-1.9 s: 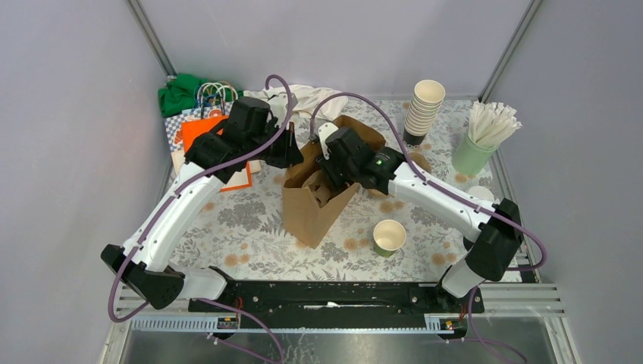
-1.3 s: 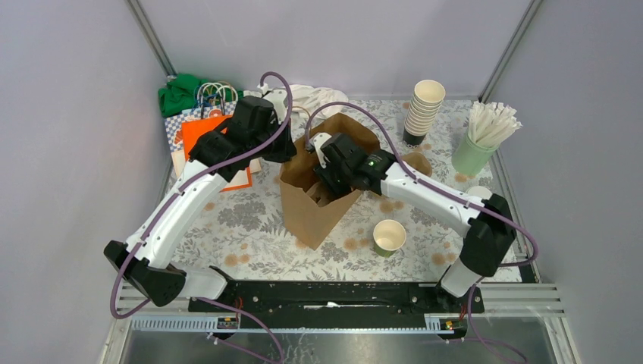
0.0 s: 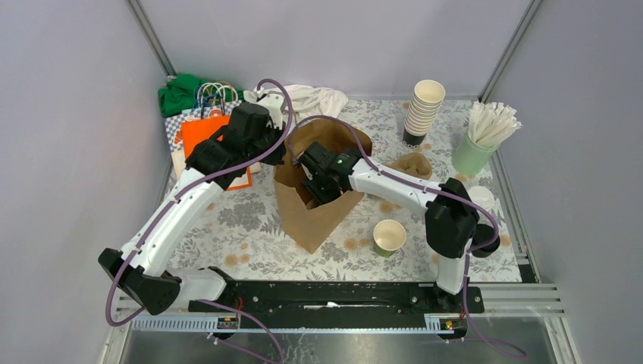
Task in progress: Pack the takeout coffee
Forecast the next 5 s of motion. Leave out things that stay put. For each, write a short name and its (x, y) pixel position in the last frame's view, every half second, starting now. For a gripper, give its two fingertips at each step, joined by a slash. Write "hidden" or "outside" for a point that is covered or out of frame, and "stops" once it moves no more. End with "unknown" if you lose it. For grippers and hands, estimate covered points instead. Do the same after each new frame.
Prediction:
robot's left gripper: (285, 150)/(285, 150) (285, 150)/(285, 150) (285, 151)/(285, 151) (287, 150)/(287, 150) (288, 150)/(288, 150) (289, 152)/(289, 152) (290, 153)/(290, 153) (285, 146)/(285, 146) (286, 156)/(286, 156) (276, 156)/(294, 153) (272, 129)/(287, 127)
robot's right gripper: (325, 206)/(333, 198) (325, 209)/(333, 201) (326, 213)/(335, 204) (323, 218)/(341, 200) (314, 199)/(335, 180) (309, 175)/(334, 155) (293, 149)/(320, 131) (275, 138)/(300, 125) (289, 117)/(317, 116) (327, 115)/(356, 114) (328, 148)/(348, 141)

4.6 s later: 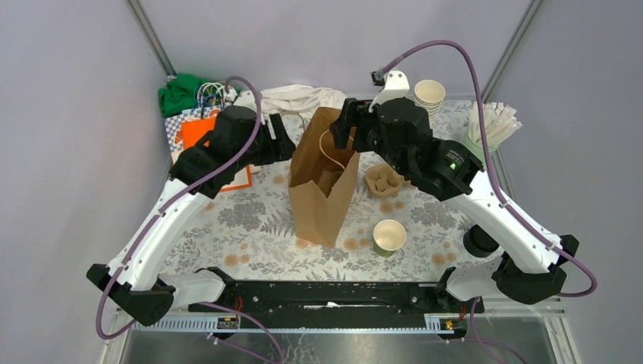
brown paper bag: (323, 177) (323, 177) (323, 177) (326, 179) (337, 186) (335, 187) (334, 192) (340, 194) stops
cardboard cup carrier: (328, 193) (328, 193) (328, 193) (329, 193) (336, 195) (337, 198) (339, 203) (343, 205) stops
robot's left gripper: (271, 149)/(294, 146) (282, 130)/(289, 129) (309, 141)/(309, 141) (328, 148)/(328, 148) (342, 162)/(342, 162) (331, 167)/(331, 167) (328, 168)/(328, 168) (340, 175)/(340, 175) (340, 198)/(340, 198) (345, 204)/(345, 204) (339, 204)/(339, 204)
robot's right gripper: (331, 125)/(358, 122) (321, 148)/(340, 141) (317, 143)/(325, 141) (329, 146)/(329, 146) (348, 156)/(348, 156) (343, 145)/(343, 145) (356, 154)/(356, 154) (349, 153)/(349, 153) (353, 155)/(353, 155) (358, 158)/(358, 158) (362, 157)/(362, 157)

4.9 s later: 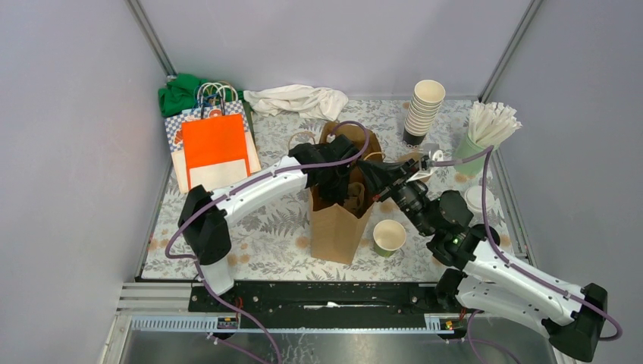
brown paper bag: (343, 192) (341, 193) (341, 194) (341, 194) (340, 192) (336, 187) (331, 183) (319, 182) (320, 183) (328, 185) (332, 186)
robot's left gripper: (342, 203)/(342, 203) (339, 206)/(339, 206) (342, 211)/(342, 211) (349, 196)/(349, 196) (349, 194)/(349, 194) (342, 202)/(342, 202) (323, 188)/(323, 188) (313, 177)/(313, 177) (324, 193)/(324, 193) (336, 200)/(336, 200) (334, 210)/(334, 210)
robot's right gripper: (359, 158)/(359, 158) (366, 156)/(366, 156) (365, 155)/(365, 155) (364, 156)/(364, 156) (364, 155)/(364, 155) (364, 155)/(364, 155) (335, 147)/(335, 147) (311, 152)/(311, 152) (334, 151)/(334, 151) (343, 156)/(343, 156) (346, 158)/(346, 158)

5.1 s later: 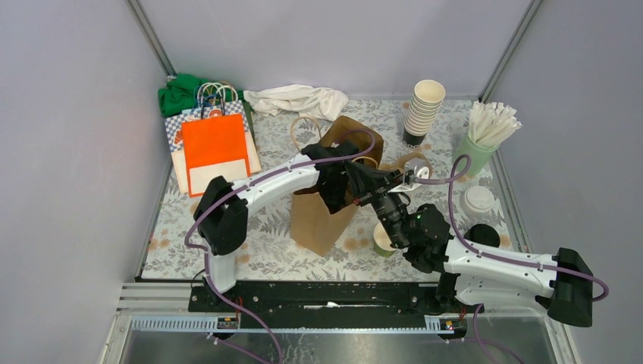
brown paper bag: (333, 186) (329, 187) (328, 187) (328, 187) (329, 185) (331, 183) (330, 183) (328, 181) (328, 181) (329, 181) (324, 176)
cardboard cup carrier: hidden hidden hidden hidden hidden (333, 199) (332, 199) (329, 199) (329, 199) (329, 199) (322, 190)
robot's left gripper: (334, 210)/(334, 210) (329, 219)/(329, 219) (331, 226)/(331, 226) (329, 228)/(329, 228) (330, 223)/(330, 223) (339, 189)/(339, 189) (320, 151)/(329, 151) (267, 122)/(298, 127) (286, 136)/(316, 138) (303, 145)/(325, 148) (309, 137)/(309, 137)
robot's right gripper: (347, 159)/(347, 159) (350, 157)/(350, 157) (350, 157)/(350, 157) (352, 156)/(352, 156) (354, 157)/(354, 157) (354, 157)/(354, 157) (350, 160)/(356, 158) (351, 151)/(381, 149) (369, 127)/(400, 138) (360, 132)/(388, 141) (355, 135)/(377, 142)

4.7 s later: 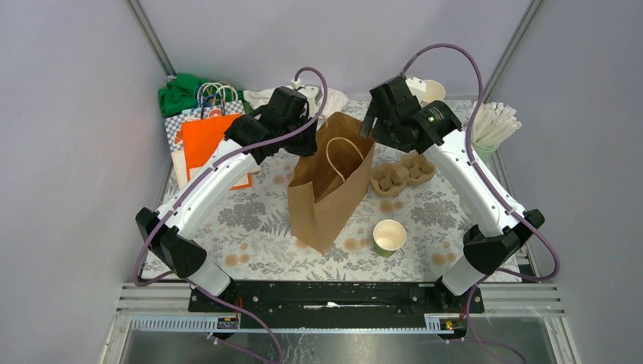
brown paper bag: (330, 181) (318, 172) (307, 163) (319, 164) (336, 168) (335, 180) (288, 176) (297, 177) (307, 179) stops
cardboard cup carrier: (329, 199) (315, 182) (302, 166) (316, 174) (337, 188) hidden (281, 188) (295, 191) hidden hidden hidden
robot's left gripper: (316, 148)/(316, 148) (303, 128)/(303, 128) (293, 135)/(293, 135) (310, 131)/(310, 131) (319, 139)/(319, 139) (309, 146)/(309, 146) (275, 148)/(275, 148) (279, 155)/(279, 155) (287, 153)/(287, 153) (289, 159)/(289, 159) (283, 163)/(283, 163)
robot's right gripper: (366, 132)/(392, 141) (349, 137)/(357, 139) (339, 152)/(343, 152) (352, 127)/(379, 129) (363, 87)/(383, 90) (307, 128)/(307, 128) (303, 141)/(303, 141) (285, 150)/(285, 150) (304, 160)/(304, 160) (313, 168)/(313, 168) (308, 179)/(308, 179)

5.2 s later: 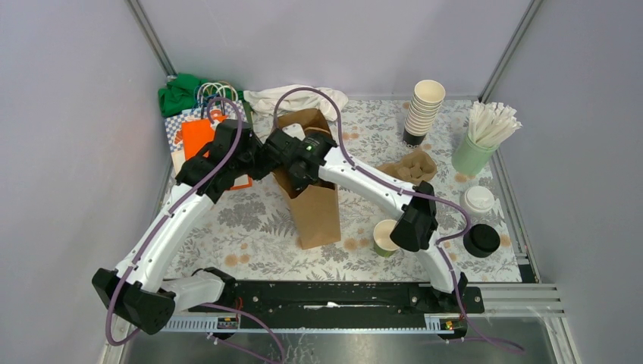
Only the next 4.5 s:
brown paper bag: (308, 180) (308, 180) (307, 181) (308, 178) (313, 168) (316, 165) (318, 171) (320, 171) (325, 172) (334, 174)
robot's left gripper: (283, 162)/(283, 162) (283, 162)/(283, 162) (281, 163)/(281, 163) (285, 163)/(285, 163) (290, 158)/(290, 158) (292, 156)/(292, 156) (291, 159)/(291, 159) (297, 156)/(298, 155) (300, 154)/(300, 154) (320, 160)/(320, 160)
robot's right gripper: (308, 182)/(308, 182) (312, 189)/(312, 189) (326, 199)/(326, 199) (327, 195)/(327, 195) (332, 193)/(332, 193) (334, 187)/(334, 187) (335, 192)/(335, 192) (335, 197)/(335, 197) (337, 199)/(337, 199) (354, 210)/(354, 210)

